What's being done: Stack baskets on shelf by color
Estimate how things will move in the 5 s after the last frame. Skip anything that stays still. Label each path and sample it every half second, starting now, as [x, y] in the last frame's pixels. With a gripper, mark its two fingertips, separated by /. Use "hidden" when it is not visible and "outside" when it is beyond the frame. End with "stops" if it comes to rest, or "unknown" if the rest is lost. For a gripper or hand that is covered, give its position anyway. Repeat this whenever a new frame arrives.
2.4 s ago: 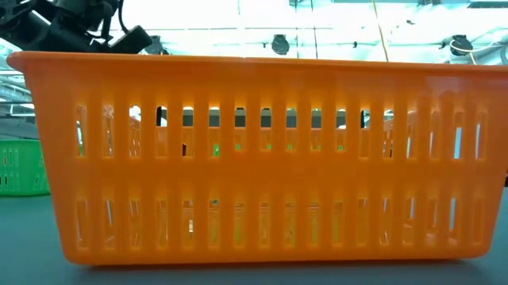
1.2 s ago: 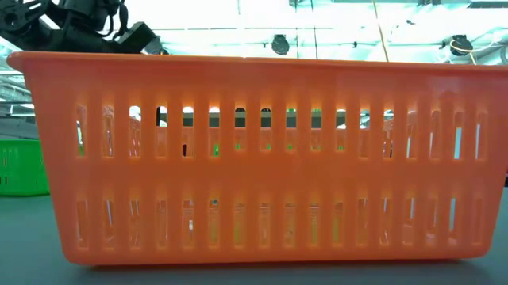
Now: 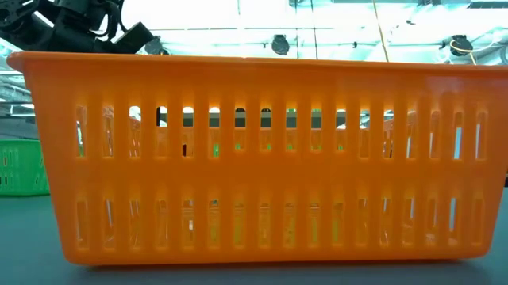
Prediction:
orange plastic basket: hidden hidden hidden hidden hidden [460, 44] [389, 50] [301, 58] [212, 66] [196, 90] [197, 96]
robot's left gripper: [177, 93]/[178, 93] [177, 93]/[178, 94] [177, 93]/[178, 94] [177, 93]/[178, 94] [177, 93]/[178, 94] [178, 90]/[179, 91] [176, 58]/[177, 59] [168, 60]/[170, 60] [162, 49]/[162, 48] [162, 49]/[163, 48] [162, 43]/[163, 43]
robot's right gripper: outside outside outside outside outside outside outside [210, 12]/[210, 12] [197, 60]/[197, 61] [196, 86]/[196, 86] [194, 81]/[198, 82]

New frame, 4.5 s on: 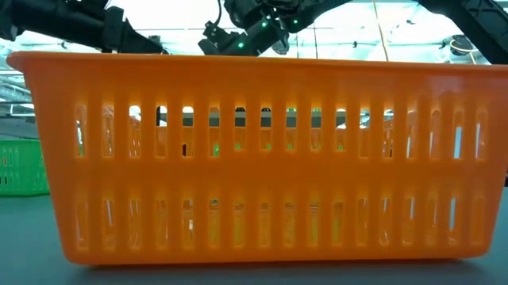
green plastic basket: [276, 176] [276, 176] [276, 176] [276, 176] [276, 176] [274, 165] [252, 17] [302, 34] [313, 78] [318, 98] [318, 98]
robot's left gripper: [162, 48]/[163, 48] [162, 43]/[163, 43] [159, 44]/[160, 44] [158, 43]/[159, 43] [159, 40]/[160, 40] [159, 39]/[160, 38] [159, 34]/[160, 33] stops
robot's right gripper: [196, 87]/[196, 87] [194, 81]/[198, 83] [231, 48]/[230, 51] [320, 102]/[306, 98] [328, 145]/[311, 140] [321, 153]/[317, 152] outside [312, 32]/[312, 32] [313, 69]/[313, 69] [320, 77]/[321, 76] [306, 52]/[309, 51]

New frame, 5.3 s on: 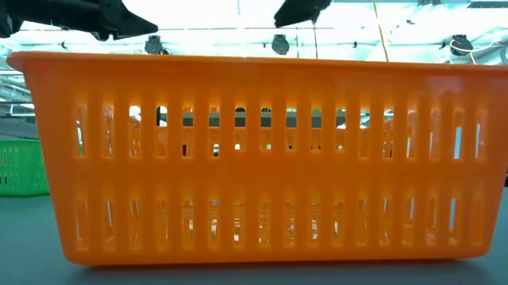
robot's left gripper: [157, 27]/[158, 26] [159, 3]/[159, 2] [130, 27]/[130, 26] [116, 50]/[116, 49] [118, 54]/[118, 52] [126, 47]/[126, 46] [130, 41]/[130, 40] stops
robot's right gripper: [272, 22]/[273, 27] [220, 58]/[223, 64] [145, 44]/[153, 49] [221, 149]/[223, 142] [293, 129]/[285, 123] [296, 161]/[290, 154] [289, 160]/[283, 154] [285, 159]/[282, 156] [285, 165]/[276, 156] [275, 168]/[274, 166] [272, 116]/[272, 115]

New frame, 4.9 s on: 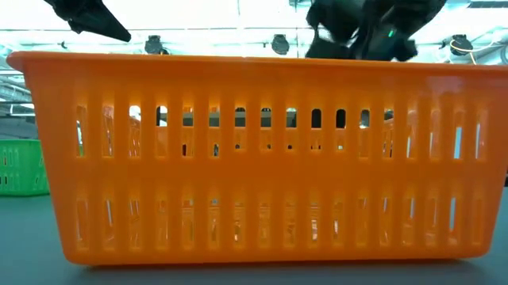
black plastic basket: hidden [230, 23] [241, 42] [252, 61] [259, 76] [260, 84] [261, 90] [261, 95] stops
robot's left gripper: [132, 39]/[132, 38] [132, 39]/[132, 37] [134, 39]/[135, 38] [134, 40]/[134, 39] [134, 40]/[134, 38] [134, 40]/[134, 38] [131, 45]/[131, 44] [130, 45]/[130, 44] [130, 45]/[130, 44] [125, 53]/[125, 51] [126, 65]/[128, 65]
robot's right gripper: [276, 144]/[275, 144] outside [255, 19]/[255, 19] [256, 52]/[256, 52] [263, 58]/[264, 58] [262, 59]/[265, 59] [253, 52]/[257, 52] [266, 81]/[269, 78] [251, 79]/[253, 76] [190, 22]/[193, 25] [122, 52]/[128, 53]

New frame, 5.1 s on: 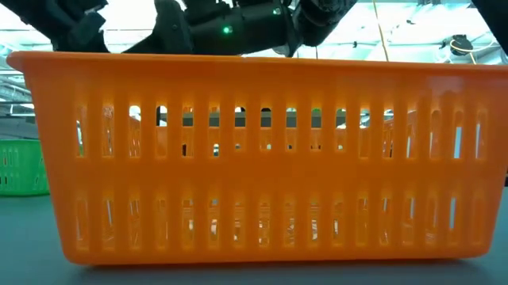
orange plastic basket: [262, 157] [262, 157] [262, 157] [267, 156] [280, 155] [282, 136] [237, 64] [226, 50] [216, 38] [207, 25] [200, 60]
robot's left gripper: [124, 73]/[126, 73] [116, 91]/[117, 90] [124, 84]/[125, 83] [126, 88]/[127, 87] [145, 82]/[147, 81] stops
robot's right gripper: [118, 62]/[124, 63] [127, 111]/[133, 104] [151, 101]/[149, 91] outside [402, 104]/[352, 91] [359, 170]/[341, 163] [259, 77]/[259, 77] [233, 57]/[233, 57] outside outside [195, 58]/[195, 58]

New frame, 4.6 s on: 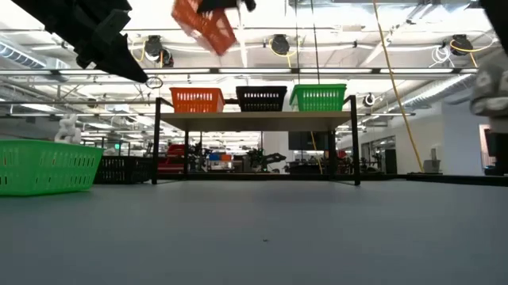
orange plastic basket: [205, 22] [198, 70] [201, 74] [204, 87] [206, 97] stops
green plastic basket: [44, 167] [44, 167] [44, 167] [44, 167] [44, 167] [44, 167] [45, 167] [50, 161] [78, 123] [130, 52] [151, 16]
robot's left gripper: [146, 80]/[148, 79] [143, 80]/[145, 79] [144, 80]/[145, 79] [144, 80]/[145, 79] [140, 83]/[140, 82] [127, 78]/[128, 78] [128, 80]/[129, 79] stops
robot's right gripper: [203, 13]/[203, 13] [196, 66]/[196, 66] [202, 72]/[202, 72] [207, 83]/[210, 83] [203, 47]/[207, 50] [115, 82]/[122, 76] [83, 145]/[83, 124] [85, 154]/[85, 142] [106, 152]/[106, 151] [175, 28]/[175, 29] outside

